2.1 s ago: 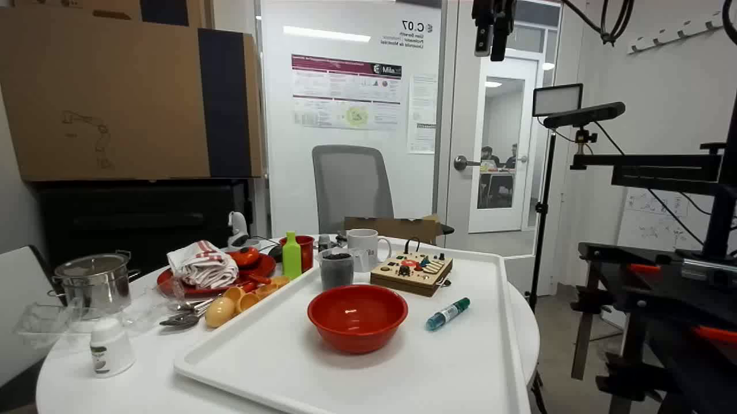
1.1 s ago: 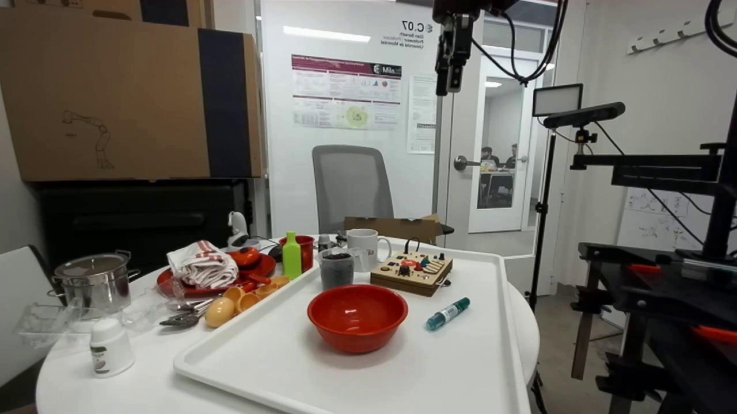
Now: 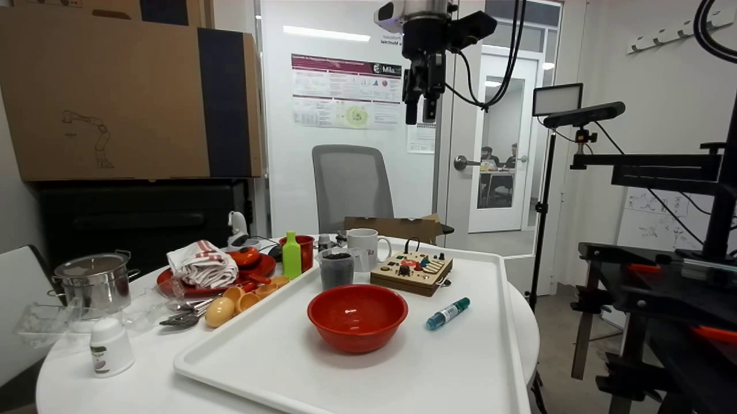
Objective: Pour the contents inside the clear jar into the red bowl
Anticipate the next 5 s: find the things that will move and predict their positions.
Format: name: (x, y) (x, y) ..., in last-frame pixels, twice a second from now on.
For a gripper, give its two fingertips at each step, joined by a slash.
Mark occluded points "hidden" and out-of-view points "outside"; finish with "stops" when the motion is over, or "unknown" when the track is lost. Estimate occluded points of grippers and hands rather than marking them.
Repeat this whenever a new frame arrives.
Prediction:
gripper: (411, 124)/(428, 124) (395, 156)/(415, 162) (376, 182)/(403, 189) (375, 184)/(401, 191) (369, 198)/(394, 207) (359, 220)/(377, 232) (357, 233)/(375, 245) (358, 238)/(378, 249) (352, 242)/(372, 253) (351, 249)/(370, 259) (351, 250)/(369, 259)

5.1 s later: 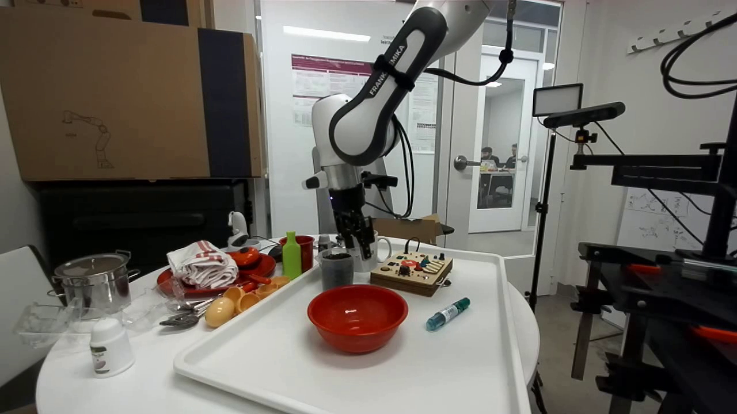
clear plastic jar with handle: (339, 269) (337, 269) (337, 269) (329, 248) (319, 224) (338, 214) (360, 212) (360, 214) (360, 220) (362, 225) (367, 223)
dark beans: (337, 271) (336, 271) (336, 271) (328, 251) (318, 227) (337, 216) (360, 214) (360, 216) (360, 223) (362, 227) (367, 225)
gripper: (352, 250)/(368, 259) (356, 255)/(362, 259) (357, 255)/(362, 259) (348, 245)/(353, 248) (337, 209)/(343, 212) (348, 194)/(358, 197) (364, 190)/(375, 191) (365, 191)/(376, 193) (363, 199)/(374, 200) stops

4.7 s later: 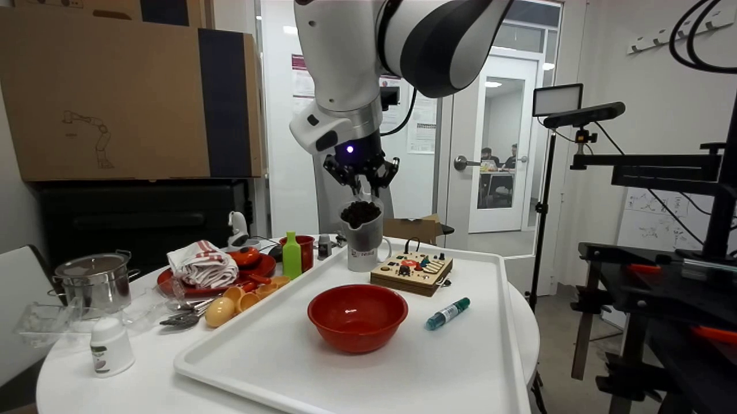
clear plastic jar with handle: (363, 225) (370, 220) (373, 212) (369, 207) (369, 204) (372, 206) (372, 207) (369, 206) (367, 204) (363, 200) (360, 196)
dark beans: (363, 227) (370, 223) (373, 215) (369, 211) (369, 209) (372, 212) (372, 213) (369, 212) (367, 212) (364, 209) (361, 207)
gripper: (359, 196)/(371, 197) (363, 191)/(376, 192) (365, 183)/(378, 183) (358, 175)/(372, 175) (359, 173)/(373, 173) (362, 178)/(376, 178) (360, 179)/(374, 179) (359, 177)/(373, 177) (355, 177)/(369, 177) (351, 174)/(365, 174) (349, 170)/(363, 170)

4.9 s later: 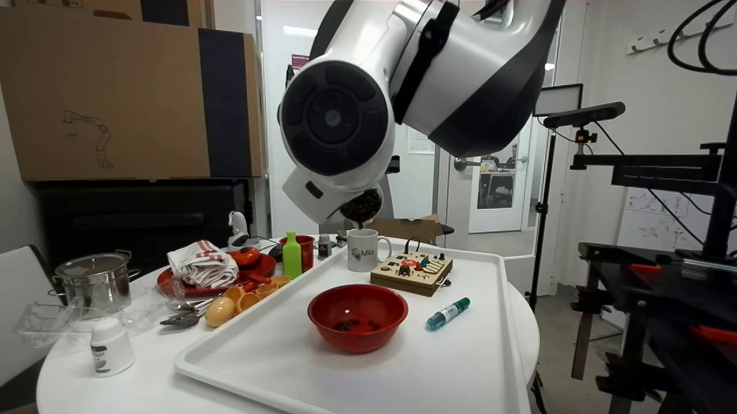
dark beans: (362, 207) (361, 206) (360, 217) (359, 237) (358, 270) (357, 304) (357, 324) stops
gripper: (349, 170)/(363, 170) (348, 169)/(362, 169) (343, 164)/(358, 163) (345, 169)/(359, 168) (347, 171)/(362, 170) (349, 168)/(364, 167) (350, 163)/(365, 162) (348, 155)/(363, 154) (346, 150)/(360, 150) (347, 150)/(361, 150) (346, 142)/(360, 142)

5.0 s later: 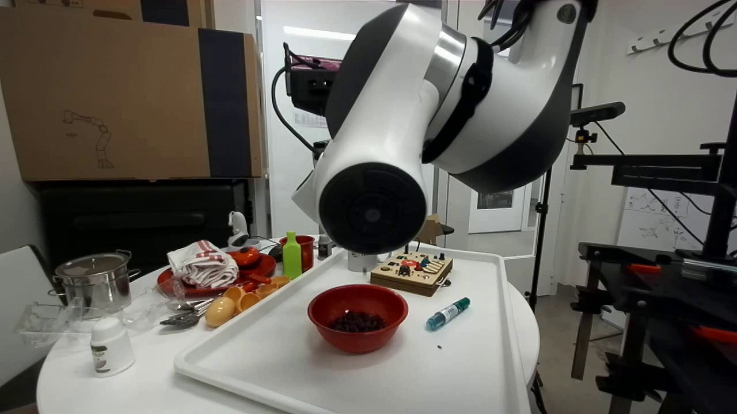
gripper: (346, 142)/(360, 142) (345, 135)/(359, 136) (345, 133)/(360, 134) (347, 130)/(361, 131) (348, 123)/(363, 125) (348, 119)/(363, 121) (348, 117)/(363, 120) stops

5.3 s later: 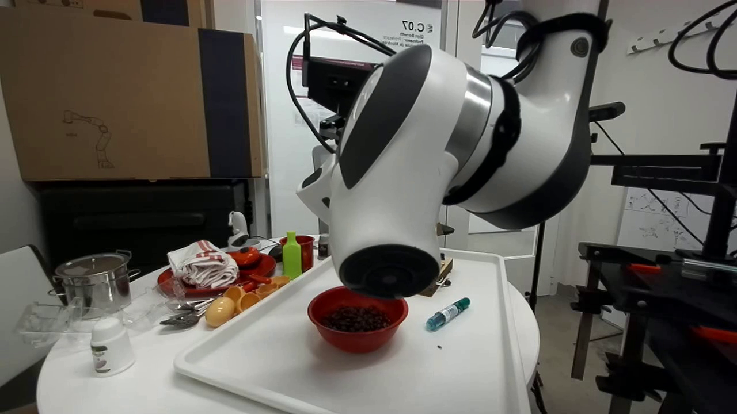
gripper: (351, 114)/(366, 116) (351, 120)/(367, 122) (351, 118)/(366, 121) (348, 114)/(364, 117) (349, 109)/(365, 112) (348, 100)/(364, 105) (346, 95)/(362, 99) (346, 87)/(361, 92) (344, 88)/(360, 93) (335, 114)/(350, 118) (331, 145)/(346, 148)

